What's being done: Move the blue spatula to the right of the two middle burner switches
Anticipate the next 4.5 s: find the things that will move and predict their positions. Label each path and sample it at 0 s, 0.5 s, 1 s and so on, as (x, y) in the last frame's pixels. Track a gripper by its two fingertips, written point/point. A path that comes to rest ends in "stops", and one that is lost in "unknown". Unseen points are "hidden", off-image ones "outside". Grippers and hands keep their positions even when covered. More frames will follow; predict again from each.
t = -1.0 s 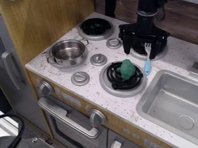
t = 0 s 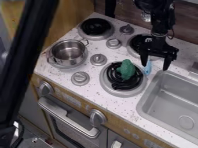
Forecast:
blue-handled fork-shaped spatula: (148, 59) (148, 59) (148, 59) (150, 58) (152, 57) (152, 58) (145, 53) (125, 40) (111, 37) (106, 47)
black robot gripper: (144, 66)/(165, 70) (140, 68)/(159, 72) (139, 68)/(155, 71) (142, 69)/(156, 72) (146, 69)/(157, 72) (146, 71)/(154, 73) (137, 67)/(144, 69) (116, 56)/(123, 57) (101, 52)/(108, 54) (96, 60)/(103, 62)

